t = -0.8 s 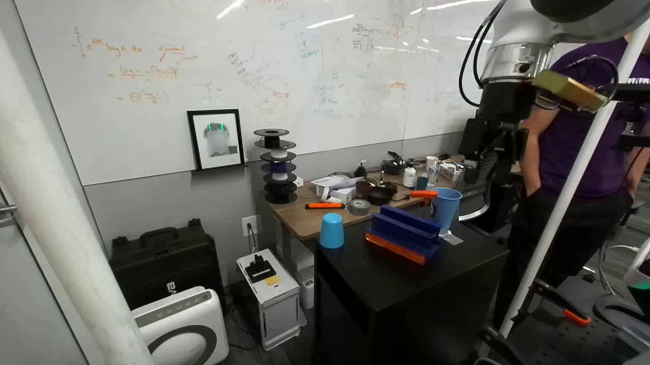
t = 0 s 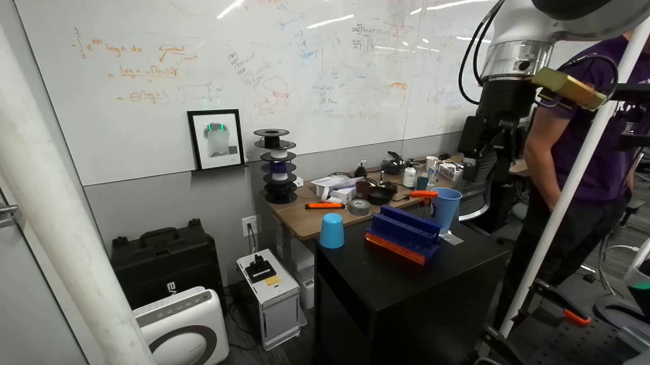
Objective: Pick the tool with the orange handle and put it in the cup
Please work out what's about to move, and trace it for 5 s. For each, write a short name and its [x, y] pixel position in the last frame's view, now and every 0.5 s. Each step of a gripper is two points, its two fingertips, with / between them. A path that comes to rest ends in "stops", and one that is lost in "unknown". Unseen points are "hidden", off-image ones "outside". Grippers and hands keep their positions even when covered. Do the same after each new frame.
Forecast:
orange T-handle hex key: [424, 201] [424, 201] [424, 201] [424, 201] [424, 201] [424, 201] [424, 201] [424, 201] [426, 199] [431, 175] [444, 149]
gripper: [497, 181]/[469, 181] [497, 181]/[469, 181] [497, 181]/[469, 181] [490, 178]/[466, 181] [454, 168]/[437, 175] [424, 170]/[415, 179] [418, 187]/[414, 197] [426, 195]/[426, 203] [432, 198]/[432, 201] [438, 177]/[438, 180] [453, 145]/[452, 147]

